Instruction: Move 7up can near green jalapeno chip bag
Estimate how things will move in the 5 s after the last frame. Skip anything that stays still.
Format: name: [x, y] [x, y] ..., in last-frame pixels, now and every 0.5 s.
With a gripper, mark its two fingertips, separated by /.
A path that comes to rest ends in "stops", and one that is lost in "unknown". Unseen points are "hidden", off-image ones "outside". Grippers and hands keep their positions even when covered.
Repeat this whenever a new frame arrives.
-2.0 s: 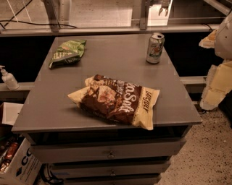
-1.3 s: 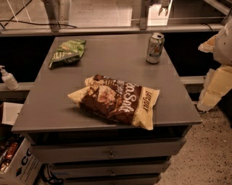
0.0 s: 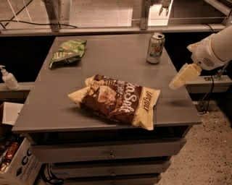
7up can: [155, 48] [155, 48] [155, 48] [155, 48] [155, 48] [155, 48] [155, 47] [150, 42] [137, 38] [119, 40] [100, 45]
robot gripper: [172, 86]/[188, 47] [166, 82]/[184, 46] [159, 78]/[179, 46] [154, 71]/[175, 45] [149, 65]/[170, 44] [145, 59]/[164, 44] [144, 52]/[152, 44] [139, 47]/[147, 39] [128, 43]/[135, 34] [109, 46]/[116, 37] [91, 51]/[98, 41]

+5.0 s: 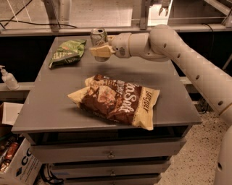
7up can: [100, 45] [97, 45] [94, 45] [91, 45] [87, 46] [84, 46] [83, 47] [83, 47] [82, 47] [83, 48] [84, 49]
green jalapeno chip bag: [68, 53] [68, 53] [68, 53] [68, 54] [67, 54] [65, 54] [65, 54] [64, 54] [63, 54] [63, 56] [62, 57]
robot gripper: [91, 51]/[98, 41] [88, 51]/[95, 41] [85, 51]/[92, 41] [82, 51]/[89, 41] [78, 51]/[86, 42] [75, 52]/[82, 43] [74, 52]/[82, 43] [74, 52]/[82, 42] [73, 53]/[83, 41] [74, 55]/[87, 41] [75, 58]/[91, 40]

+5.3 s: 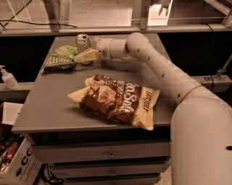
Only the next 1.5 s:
robot gripper: [75, 59]/[94, 39] [79, 57]/[98, 37] [83, 55]/[101, 34] [96, 52]/[114, 31]

